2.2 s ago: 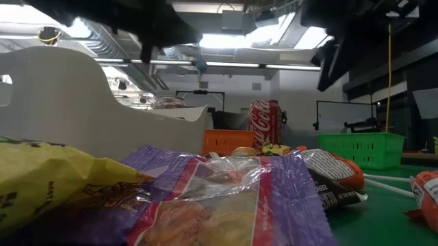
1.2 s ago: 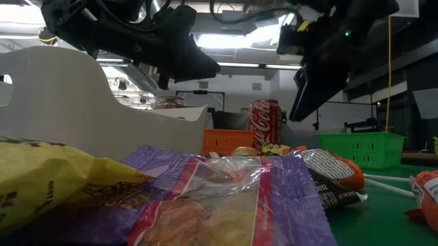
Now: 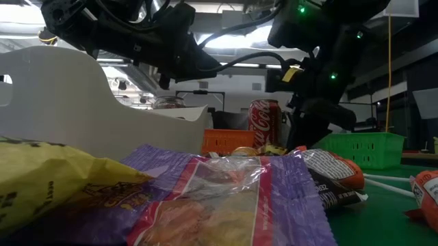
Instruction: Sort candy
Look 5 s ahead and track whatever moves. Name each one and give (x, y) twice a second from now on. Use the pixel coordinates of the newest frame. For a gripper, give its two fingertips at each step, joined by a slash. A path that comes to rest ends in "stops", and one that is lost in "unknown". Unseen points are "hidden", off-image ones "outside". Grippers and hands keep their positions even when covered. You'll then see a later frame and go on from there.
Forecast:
yellow candy packet: (275, 152) (276, 142) (272, 119) (264, 91) (250, 69) (207, 70) (165, 71) (131, 71) (131, 70) hidden hidden
robot's left gripper: (218, 69)/(221, 64) (219, 67)/(222, 62) (216, 42)/(219, 35) (203, 9)/(203, 0) outside outside stops
robot's right gripper: (286, 156)/(286, 155) (289, 140)/(289, 140) (290, 112)/(290, 112) (281, 84)/(281, 84) (260, 61)/(260, 61) (188, 15)/(189, 16) (142, 55)/(143, 55) (136, 66)/(136, 67) (135, 64)/(136, 65) (133, 64)/(138, 67) (151, 45)/(155, 50)

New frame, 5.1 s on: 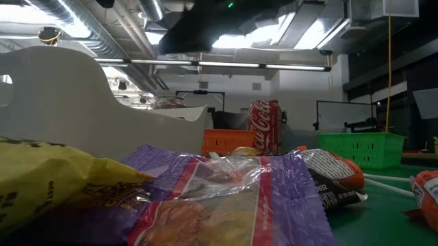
blue lollipop 2: (370, 176) (370, 176) (370, 176) (370, 176) (370, 176) (370, 176) (369, 176) (365, 176) hidden hidden (350, 98)
robot's right gripper: (162, 38)/(166, 43) (242, 0)/(235, 11) (376, 9)/(349, 26) outside/(398, 61) (417, 112)/(395, 120) (381, 117)/(366, 126) (366, 137)/(353, 142) (368, 185)/(357, 181) (360, 181)/(359, 181) (348, 91)/(348, 91) (370, 94)/(370, 94)

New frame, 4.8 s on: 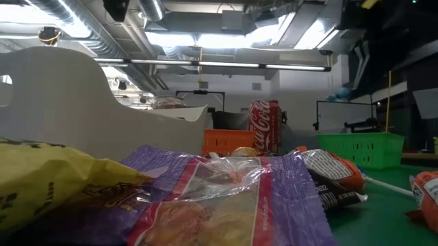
blue lollipop 2: (344, 94) (359, 104) (333, 100) (255, 50) (225, 71) (222, 87) hidden hidden hidden hidden hidden
robot's left gripper: outside outside (180, 16)/(181, 9) (181, 14)/(181, 6) (119, 21)/(109, 2) outside outside outside outside outside outside
robot's right gripper: (358, 88)/(358, 88) (369, 96)/(368, 96) (340, 92)/(340, 92) (258, 40)/(258, 40) (234, 79)/(235, 79) (233, 93)/(233, 93) (230, 90)/(232, 90) (231, 91)/(234, 91) (231, 91)/(234, 91) (230, 91)/(233, 91) (219, 68)/(221, 71)

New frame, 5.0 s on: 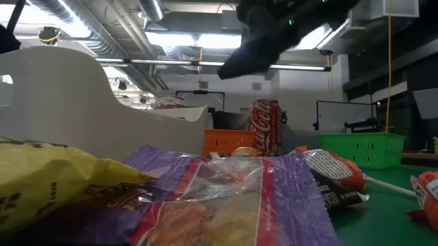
blue lollipop 3: hidden hidden (146, 13) (177, 16) (210, 49) (219, 77) hidden hidden hidden hidden hidden
robot's left gripper: outside outside (85, 45)/(85, 45) (182, 11)/(182, 11) (214, 61)/(214, 61) (218, 84)/(222, 80) stops
robot's right gripper: (219, 68)/(221, 71) (248, 51)/(248, 56) (318, 61)/(311, 63) (342, 51)/(334, 50) (341, 49)/(334, 49) (335, 45)/(328, 46) (344, 43)/(340, 49) (310, 51)/(329, 64) (288, 119)/(313, 118) (277, 146)/(301, 142) (276, 167)/(301, 159)

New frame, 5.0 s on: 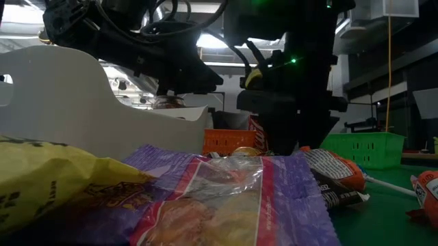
orange wrapped candy: (298, 154) (304, 155) (333, 131) (348, 92) (338, 77) (326, 92) (316, 107) (313, 110) (312, 111) (312, 111) hidden
robot's left gripper: (217, 85)/(222, 80) (217, 85)/(223, 80) (217, 84)/(223, 79) (219, 65)/(224, 59) (215, 40)/(217, 30) outside outside outside outside outside outside
robot's right gripper: (276, 167)/(301, 159) (285, 167)/(298, 162) (309, 154)/(314, 149) (339, 97)/(336, 92) (331, 69)/(330, 66) (299, 98)/(300, 98) (303, 105)/(305, 105) stops

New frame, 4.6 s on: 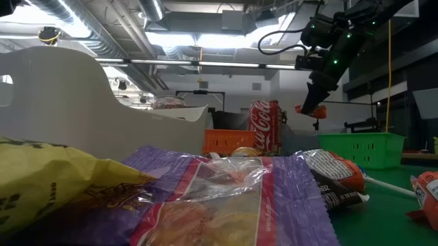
purple candy packet: hidden hidden hidden hidden hidden hidden hidden (32, 17) (125, 66) hidden hidden
robot's left gripper: outside outside outside outside outside outside outside (31, 10)/(31, 10) (117, 49)/(117, 49) (141, 67)/(141, 56) (149, 70)/(150, 59)
robot's right gripper: (301, 107)/(303, 106) (302, 107)/(304, 106) (301, 108)/(304, 105) (301, 108)/(304, 105) (301, 108)/(304, 105) (301, 108)/(304, 105) (301, 107)/(304, 105) (301, 107)/(304, 105) (323, 109)/(323, 108) (325, 66)/(322, 78) (396, 25)/(373, 51)

